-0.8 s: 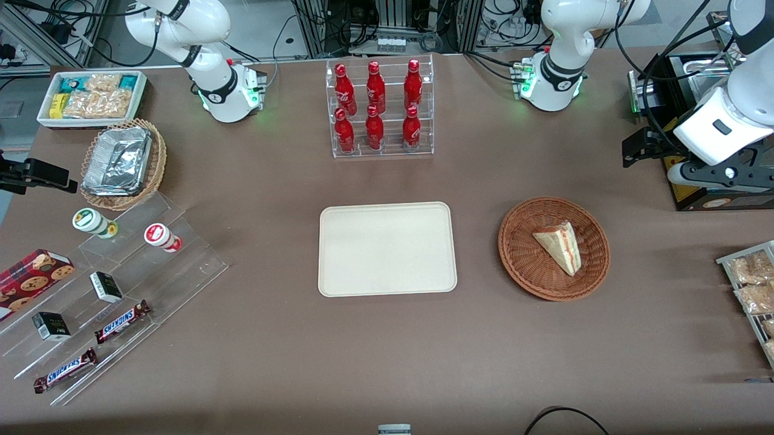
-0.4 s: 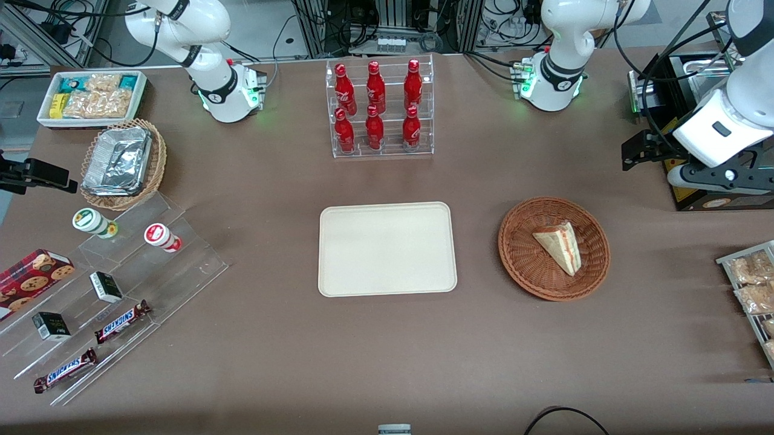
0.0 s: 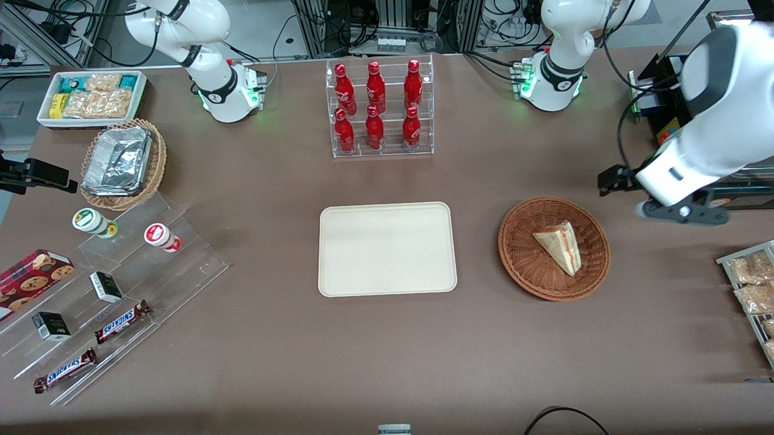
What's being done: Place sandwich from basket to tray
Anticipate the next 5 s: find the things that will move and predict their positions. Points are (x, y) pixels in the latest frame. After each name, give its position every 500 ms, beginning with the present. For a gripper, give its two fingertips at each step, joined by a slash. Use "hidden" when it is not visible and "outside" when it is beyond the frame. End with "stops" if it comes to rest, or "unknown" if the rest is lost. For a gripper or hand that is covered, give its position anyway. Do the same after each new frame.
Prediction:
triangular sandwich: (560, 247) (560, 247) (560, 247) (560, 247) (560, 247) (560, 247) (560, 247) (559, 251) (514, 253) (449, 253) (411, 253)
gripper: (603, 193)/(648, 197) (579, 212)/(619, 216) (572, 219)/(609, 218) (571, 230)/(597, 212) (565, 236)/(586, 214) (557, 245)/(577, 223) (552, 246)/(568, 227) (556, 243)/(563, 236) (521, 239)/(527, 235) (441, 236)/(447, 234) (394, 235)/(400, 232)

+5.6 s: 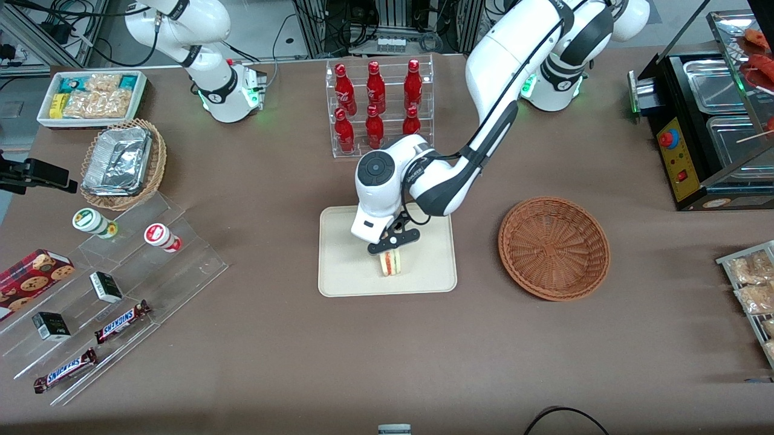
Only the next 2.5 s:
gripper: (383, 238)/(389, 236) (384, 241)/(389, 239) (370, 245)/(394, 234) (378, 245)/(412, 234) (445, 261)/(483, 250) (521, 259)/(562, 253)

